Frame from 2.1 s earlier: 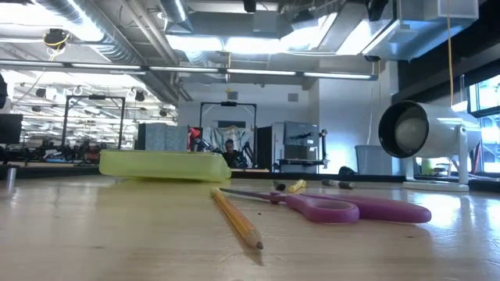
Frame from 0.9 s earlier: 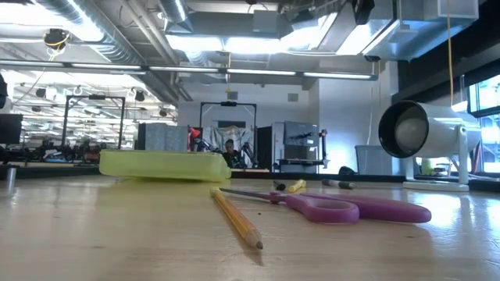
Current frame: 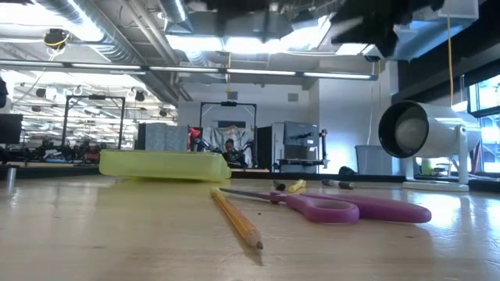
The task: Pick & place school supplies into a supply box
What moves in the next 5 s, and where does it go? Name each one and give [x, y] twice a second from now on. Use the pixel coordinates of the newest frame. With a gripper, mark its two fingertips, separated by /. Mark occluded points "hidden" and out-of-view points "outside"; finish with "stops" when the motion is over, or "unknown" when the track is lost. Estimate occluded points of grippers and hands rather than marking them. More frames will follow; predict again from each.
black pen: [266, 20] [201, 103] [180, 148] [170, 164] [167, 169] stops
gray marker with black cap: [338, 184] [338, 184] [338, 184] [338, 184] [338, 184] [336, 184] [332, 177] [325, 144] [335, 52] [310, 12] hidden
robot's left gripper: [267, 9]/[267, 7] [202, 104]/[202, 104] [178, 151]/[178, 150] [164, 164]/[164, 164] [164, 163]/[164, 163] [164, 163]/[164, 162] [173, 141]/[173, 139] [233, 48]/[231, 39] [261, 5]/outside [293, 8]/outside outside
robot's right gripper: [329, 23]/[331, 42] [333, 67]/[343, 82] [322, 98]/[333, 109] [327, 153]/[342, 158] [336, 182]/[351, 183] [342, 190]/[350, 190] [345, 191]/[348, 191] [330, 147]/[332, 148] [292, 23]/[293, 28] outside outside

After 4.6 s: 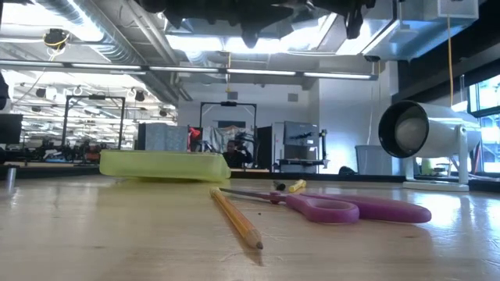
gray marker with black cap: [303, 6] hidden hidden hidden hidden [251, 45] [197, 106] [172, 137] [163, 156] [159, 164] [160, 173]
robot's left gripper: [292, 8]/outside outside outside outside outside [254, 51]/[254, 48] [196, 109]/[196, 108] [174, 141]/[174, 140] [156, 163]/[156, 163] [156, 164]/[156, 163] [173, 139]/[173, 136]
robot's right gripper: outside outside outside outside [300, 3]/[301, 16] [316, 50]/[319, 63] [311, 55]/[316, 67] [310, 58]/[315, 70] [310, 58]/[315, 70] [311, 61]/[316, 73] [313, 85]/[319, 96]

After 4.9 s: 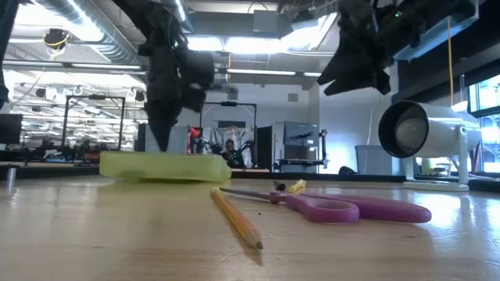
robot's left gripper: [164, 151]/[164, 149] [198, 95]/[201, 90] [264, 62]/[266, 55] [290, 88]/[297, 70] [330, 34]/[335, 5] [294, 88]/[309, 74] [288, 139]/[306, 131] [275, 162]/[294, 158] [272, 169]/[290, 166] [270, 177]/[287, 175] [274, 179]/[292, 176]
robot's right gripper: [318, 84]/[324, 94] [310, 112]/[316, 120] [354, 140]/[358, 146] [370, 106]/[372, 113] [389, 111]/[389, 118] [395, 114]/[394, 120] [394, 114]/[394, 121] [394, 114]/[394, 120] stops

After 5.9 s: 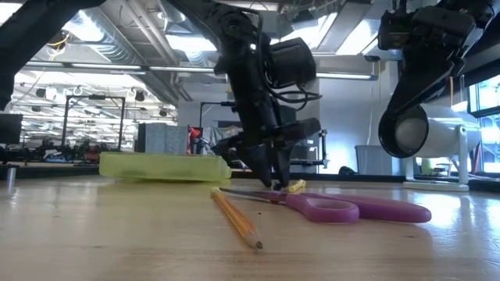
slim black pen: [277, 186] [277, 186] [270, 186] [269, 186] [270, 184] [272, 165] [250, 116] [226, 79] [189, 121] [165, 156] [164, 163]
robot's left gripper: [264, 194]/[278, 194] [261, 197]/[276, 198] [264, 196]/[269, 197] [266, 190]/[269, 190] [265, 187]/[269, 187] [269, 169]/[271, 169] [241, 109]/[243, 108] [200, 66]/[202, 65] [165, 125]/[166, 125] [149, 156]/[149, 156] [150, 158]/[148, 158]
robot's right gripper: [389, 112]/[390, 118] [389, 112]/[390, 118] [389, 112]/[390, 118] [389, 112]/[390, 118] [389, 112]/[390, 118] [389, 112]/[390, 118] [387, 110]/[388, 117] [362, 93]/[365, 101] [347, 80]/[353, 90] [341, 79]/[348, 89] [341, 79]/[348, 89]

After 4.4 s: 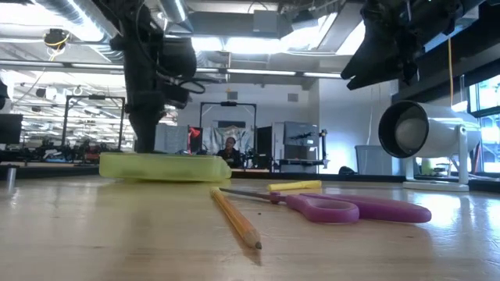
slim black pen: [166, 154] [164, 163] [164, 166] [164, 172] stops
robot's left gripper: [150, 154]/[150, 154] [150, 158]/[148, 158] [150, 158]/[148, 158] [149, 158]/[146, 158] [159, 148]/[158, 147] [240, 88]/[243, 82] [292, 115]/[300, 110] [300, 127]/[310, 123] [296, 138]/[314, 134] [298, 178]/[318, 175] [295, 189]/[310, 190]
robot's right gripper: [341, 79]/[347, 89] [341, 79]/[348, 89] [341, 79]/[348, 89] [342, 79]/[348, 89] [344, 80]/[349, 89] [361, 88]/[362, 98] [383, 103]/[381, 111] [406, 119]/[402, 125] stops

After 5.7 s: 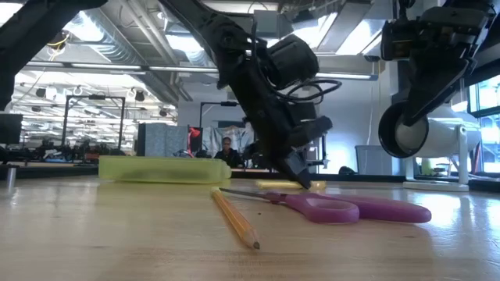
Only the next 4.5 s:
yellow highlighter: [291, 184] [254, 102] [205, 97] [178, 130] [173, 160] [172, 171] stops
robot's left gripper: [302, 188]/[305, 188] [274, 107]/[275, 106] [212, 77]/[212, 75] [190, 135]/[190, 134] [183, 170]/[183, 170] [181, 173]/[180, 173] [187, 152]/[185, 151] [214, 84]/[203, 77] [210, 84]/[188, 68] [209, 93]/[184, 80]
robot's right gripper: [405, 118]/[405, 126] [406, 119]/[406, 126] [370, 106]/[374, 112] [350, 88]/[356, 97] [350, 88]/[356, 97] [350, 88]/[356, 98] stops

